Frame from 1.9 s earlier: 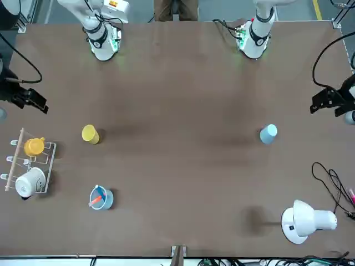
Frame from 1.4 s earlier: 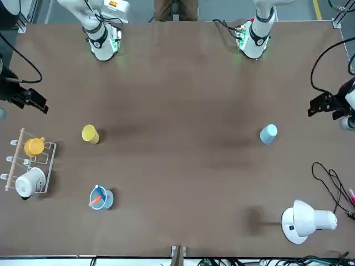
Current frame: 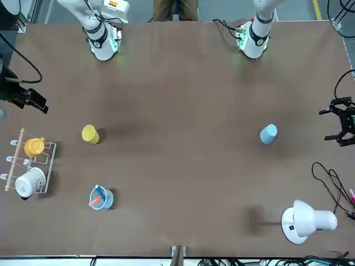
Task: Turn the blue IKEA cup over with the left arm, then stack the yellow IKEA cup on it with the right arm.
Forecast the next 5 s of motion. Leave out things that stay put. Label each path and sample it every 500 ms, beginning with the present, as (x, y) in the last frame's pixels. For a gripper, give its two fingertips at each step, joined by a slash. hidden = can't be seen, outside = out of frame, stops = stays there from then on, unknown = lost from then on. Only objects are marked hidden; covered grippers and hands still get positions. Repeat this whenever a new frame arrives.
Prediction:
right gripper: (319, 113)/(325, 139) (307, 113)/(309, 137) (294, 118)/(295, 141) (286, 120)/(286, 142) (279, 121)/(278, 142) (273, 122)/(272, 143) (269, 124)/(267, 145) (266, 126)/(263, 145) (265, 128)/(263, 144) (266, 129)/(265, 146) (263, 127)/(262, 145)

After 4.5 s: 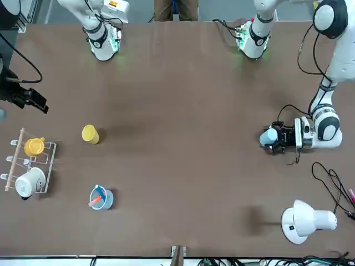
blue plastic cup: (268, 137) (266, 136) (262, 135) (247, 138) (232, 140) (215, 142) (199, 139) (191, 132) (186, 125) (181, 119) (180, 118)
right gripper: (266, 129)/(265, 146) (263, 127)/(262, 145) (259, 127)/(257, 145) (245, 131)/(245, 150) (232, 135)/(232, 154) (216, 136)/(216, 154) (201, 133)/(199, 150) (194, 126)/(190, 142) (189, 120)/(184, 135) (184, 113)/(179, 128) (183, 113)/(178, 128)

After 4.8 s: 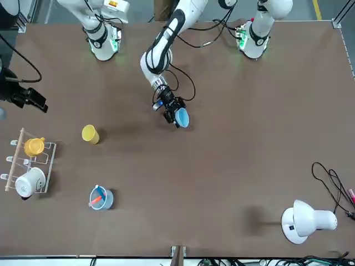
left gripper: (46, 113)/(22, 108) (47, 112)/(22, 108) (47, 112)/(22, 108) (47, 112)/(22, 107) (47, 112)/(23, 107) (46, 111)/(22, 107) (45, 111)/(21, 107) (47, 116)/(24, 112) (51, 121)/(28, 117) (56, 126)/(35, 123) (65, 126)/(45, 124)
right gripper: (183, 112)/(178, 127) (184, 114)/(179, 129) (185, 114)/(179, 129) (184, 115)/(176, 129) (183, 116)/(173, 128) (184, 115)/(173, 126) (185, 110)/(177, 121) (220, 111)/(225, 121) (263, 113)/(284, 123) (306, 104)/(337, 110) (322, 89)/(348, 92)

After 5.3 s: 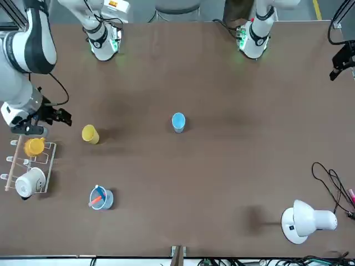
yellow plastic cup: (90, 134) (90, 134) (90, 134) (90, 134) (90, 134) (90, 134) (90, 135) (88, 138) (88, 138) (85, 137) (89, 141)
left gripper: (70, 126)/(51, 125) (77, 129)/(59, 129) (77, 131)/(60, 130) (82, 133)/(67, 132) (85, 135)/(72, 134) (87, 137)/(77, 136) (87, 138)/(80, 138) (84, 140)/(82, 140) (84, 140)/(82, 140) (80, 138)/(78, 139) (84, 142)/(81, 142)
right gripper: (332, 80)/(354, 81) (334, 83)/(354, 82) (329, 89)/(354, 88) (325, 96)/(353, 95) (325, 102)/(353, 101) (325, 108)/(354, 107) (325, 111)/(353, 110) (324, 111)/(352, 111) stops

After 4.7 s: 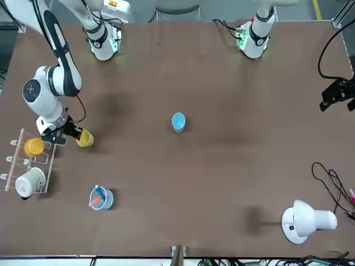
yellow plastic cup: (84, 138) (92, 143) (102, 147) (125, 139) (140, 131) (148, 126) (159, 123) (169, 120) (175, 120) (177, 120) (178, 119)
left gripper: (79, 139)/(77, 139) (87, 144)/(84, 144) (97, 149)/(94, 149) (119, 142)/(117, 142) (135, 135)/(133, 135) (143, 129)/(141, 129) (154, 126)/(152, 126) (165, 122)/(163, 122) (170, 122)/(168, 122) (172, 122)/(169, 122) (173, 120)/(171, 120)

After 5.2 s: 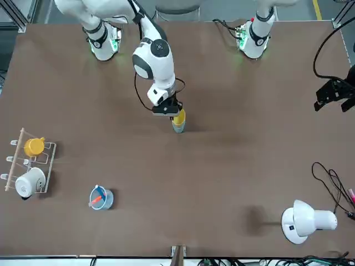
left gripper: (174, 120)/(171, 120) (172, 121)/(170, 121) (171, 124)/(169, 124) (176, 124)/(163, 122) (171, 130)/(154, 128) (151, 143)/(132, 142) (128, 151)/(108, 152) (94, 145)/(72, 144) (60, 140)/(35, 137) (45, 130)/(22, 126) (30, 120)/(8, 114)

